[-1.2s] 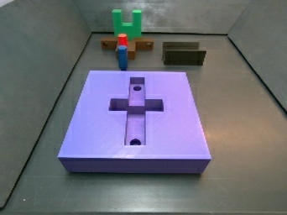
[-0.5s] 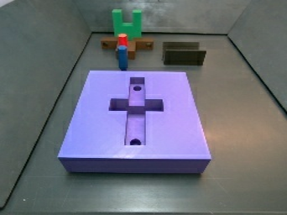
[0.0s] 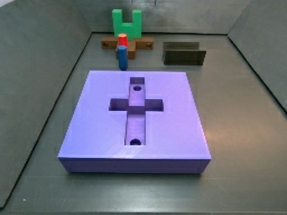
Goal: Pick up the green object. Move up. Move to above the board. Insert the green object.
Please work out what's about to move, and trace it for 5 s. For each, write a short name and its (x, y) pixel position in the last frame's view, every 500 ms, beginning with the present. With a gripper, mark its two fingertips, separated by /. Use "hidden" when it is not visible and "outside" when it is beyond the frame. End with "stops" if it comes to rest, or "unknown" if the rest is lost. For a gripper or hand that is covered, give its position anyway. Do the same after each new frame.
green U-shaped block: (127, 25) (127, 25) (127, 25) (127, 25) (127, 25) (128, 25) (130, 24) (130, 24) (130, 23) (130, 13) (127, 0)
gripper: (155, 4)/(131, 4) (152, 10)/(129, 9) (152, 16)/(129, 14) (151, 17)/(129, 15) (151, 20)/(129, 17) (151, 22)/(128, 19) (144, 21)/(134, 20) (145, 19)/(135, 18) (144, 19)/(134, 18) (144, 6)/(134, 5) outside

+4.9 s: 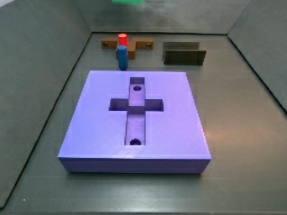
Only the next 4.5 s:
green U-shaped block: (127, 0) hidden hidden hidden hidden hidden (133, 43) (134, 68) (134, 86) (133, 89)
gripper: outside outside outside outside outside outside (172, 33)/(146, 34) (168, 65)/(145, 66) (164, 81)/(143, 81) (163, 86)/(143, 87)

